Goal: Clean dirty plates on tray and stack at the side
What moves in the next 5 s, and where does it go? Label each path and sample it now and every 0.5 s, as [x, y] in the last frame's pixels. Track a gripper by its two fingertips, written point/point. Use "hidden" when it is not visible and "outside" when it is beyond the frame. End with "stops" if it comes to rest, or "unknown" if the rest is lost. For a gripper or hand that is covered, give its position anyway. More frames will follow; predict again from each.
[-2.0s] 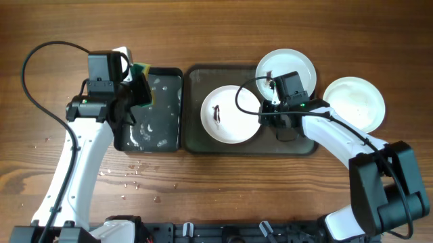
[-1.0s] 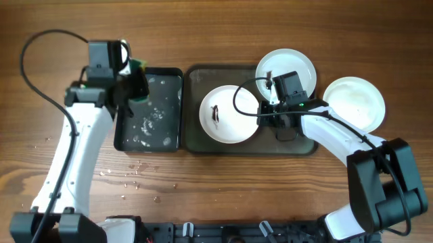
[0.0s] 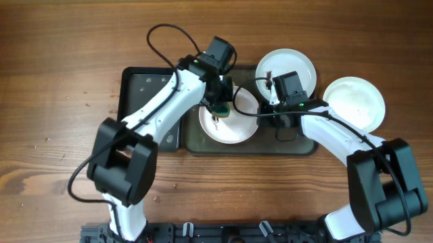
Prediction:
green and yellow sponge: [221, 102] [217, 109] [217, 111] [218, 112] [219, 114] [234, 113] [224, 100] [235, 103] [231, 100] [228, 98] [192, 92]
robot's left gripper: [219, 98]/[219, 98] [216, 110]/[216, 110] [217, 110]/[220, 110] [213, 110]/[222, 110] [218, 114]/[218, 114] [236, 109]/[236, 109] [218, 103]/[218, 103] [236, 105]/[236, 105] [227, 101]/[228, 101] [219, 104]/[219, 104] [231, 84]/[231, 84]

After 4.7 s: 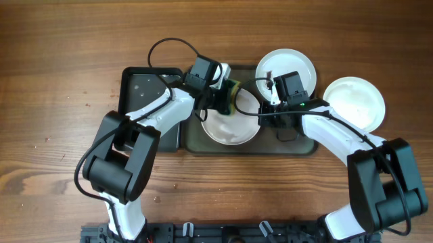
white plate: [231, 115] [230, 115] [230, 115] [227, 113] [214, 105] [183, 87] [164, 74] [156, 57] [156, 43] [167, 79] [212, 55]
green and yellow sponge: [229, 97] [168, 88] [118, 85] [120, 86] [122, 89] [124, 93] stops
robot's left gripper: [228, 99]/[228, 99] [194, 74]/[194, 74] [116, 90]/[116, 90] [119, 91]/[119, 91] [120, 93]/[120, 93] [121, 95]/[121, 95] [123, 101]/[123, 100] stops
robot's right gripper: [261, 116]/[261, 116] [258, 115]/[263, 116] [259, 112]/[263, 112] [261, 114]/[262, 114] [247, 100]/[247, 100] [203, 83]/[204, 83] [196, 68]/[196, 68] [183, 40]/[184, 40] [176, 38]/[176, 38] [189, 65]/[190, 65] [238, 41]/[239, 40]

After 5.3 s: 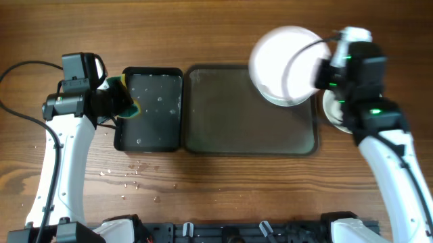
white plate: [290, 64] [328, 85] [356, 101] stops
pale blue plate: [286, 78] [286, 78] [286, 78] [286, 78] [285, 78] [283, 79] [277, 86] [276, 95] [275, 95] [263, 102] [251, 108]
robot's right gripper: [333, 61]/[333, 61] [381, 112]/[381, 112] [376, 111]/[387, 122] [326, 70]/[344, 73] [307, 61]/[320, 59] [311, 71]/[312, 71] [299, 94]/[299, 94] [291, 90]/[300, 91] [301, 107]/[306, 109] [287, 107]/[287, 107] [279, 103]/[285, 103]

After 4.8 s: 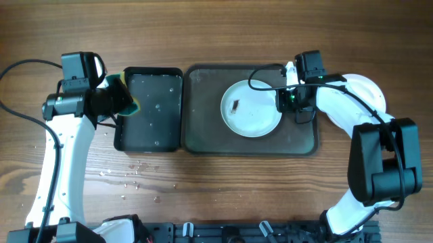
pale blue plate: [251, 108] [251, 108] [251, 108] [251, 108] [251, 108] [251, 108] [248, 108] [243, 109] [241, 109] stops
green and yellow sponge: [124, 94] [124, 94] [124, 94] [124, 94] [124, 94] [124, 94] [126, 90] [150, 103] [152, 106] [147, 106] [123, 65]
robot's left gripper: [122, 98]/[123, 98] [122, 98]/[123, 98] [122, 99]/[123, 98] [122, 99]/[123, 98] [122, 99]/[123, 98] [122, 99]/[123, 98] [122, 96]/[122, 96] [153, 104]/[153, 104] [156, 116]/[156, 116] [153, 115]/[153, 115] [122, 69]/[122, 69]
robot's right gripper: [277, 104]/[281, 104] [282, 99]/[286, 99] [279, 104]/[282, 104] [281, 104]/[283, 104] [281, 107]/[283, 107] [280, 107]/[283, 107] [279, 107]/[279, 107] [271, 107]/[271, 107] stops

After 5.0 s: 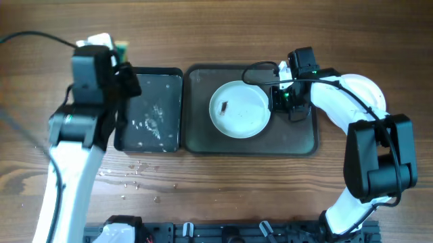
green and yellow sponge: [123, 65] [116, 55] [147, 76] [158, 73] [173, 73] [194, 78] [211, 89] [221, 103] [233, 109] [227, 98] [224, 102]
robot's left gripper: [122, 69]/[122, 69] [116, 59]/[116, 59] [146, 81]/[146, 81] [143, 68]/[143, 68] [187, 75]/[187, 75] [201, 79]/[201, 79] [211, 90]/[211, 90] [221, 107]/[221, 107] [234, 113]/[234, 113] [221, 96]/[221, 96] [225, 105]/[225, 105]
robot's right gripper: [269, 107]/[270, 107] [269, 106]/[270, 106] [265, 107]/[265, 107] [260, 110]/[271, 110] [264, 112]/[268, 112] [263, 112]/[264, 112] stops

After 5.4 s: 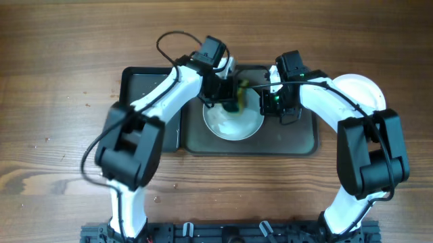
pale blue plate: [233, 111] [233, 111] [234, 110] [234, 110] [233, 109] [233, 109] [233, 109] [229, 109] [223, 106] [187, 88] [153, 61]
green and yellow sponge: [234, 97] [223, 99] [221, 105] [220, 100] [224, 89] [231, 74] [179, 72] [122, 88] [122, 95] stops
robot's left gripper: [232, 99]/[233, 99] [222, 99]/[223, 99] [220, 112]/[221, 112] [216, 101]/[216, 101] [220, 95]/[220, 95] [231, 85]/[231, 85] [202, 72]/[202, 72] [111, 98]/[112, 98] [123, 100]/[123, 100] stops
robot's right gripper: [261, 111]/[262, 111] [261, 111]/[261, 111] [261, 111]/[261, 111] [261, 110]/[261, 110] [261, 110]/[261, 110] [261, 110]/[261, 110] [257, 110]/[265, 110] [252, 113]/[258, 113] [252, 111]/[252, 111] [217, 83]/[217, 83] [180, 48]/[180, 48]

